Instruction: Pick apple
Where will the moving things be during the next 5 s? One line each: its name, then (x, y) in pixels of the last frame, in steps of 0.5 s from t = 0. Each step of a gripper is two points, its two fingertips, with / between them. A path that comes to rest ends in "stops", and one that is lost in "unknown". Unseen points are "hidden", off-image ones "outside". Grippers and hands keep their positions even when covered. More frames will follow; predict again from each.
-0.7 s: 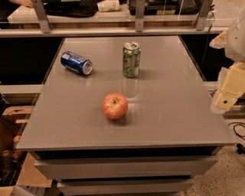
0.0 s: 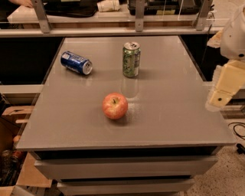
robot gripper: (211, 108)/(208, 44) (182, 102)/(190, 48) (157, 99)/(178, 55) (133, 97)/(169, 63) (110, 96)/(160, 71) (95, 96)/(152, 74) (87, 96)/(147, 78) (81, 96)/(144, 82) (77, 96)/(141, 86) (74, 95)/(138, 88) (78, 97)/(141, 93)

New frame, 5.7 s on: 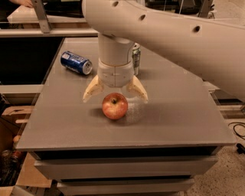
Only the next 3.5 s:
red apple: (115, 106) (115, 106) (121, 107) (119, 107) (118, 103) (118, 96) (118, 88) (118, 83)
robot gripper: (85, 101)/(147, 102) (90, 107)/(147, 109) (103, 114)/(138, 115) (103, 113)/(135, 115) (101, 109)/(135, 110) (101, 102)/(135, 104) (101, 95)/(136, 97) (100, 90)/(136, 92)

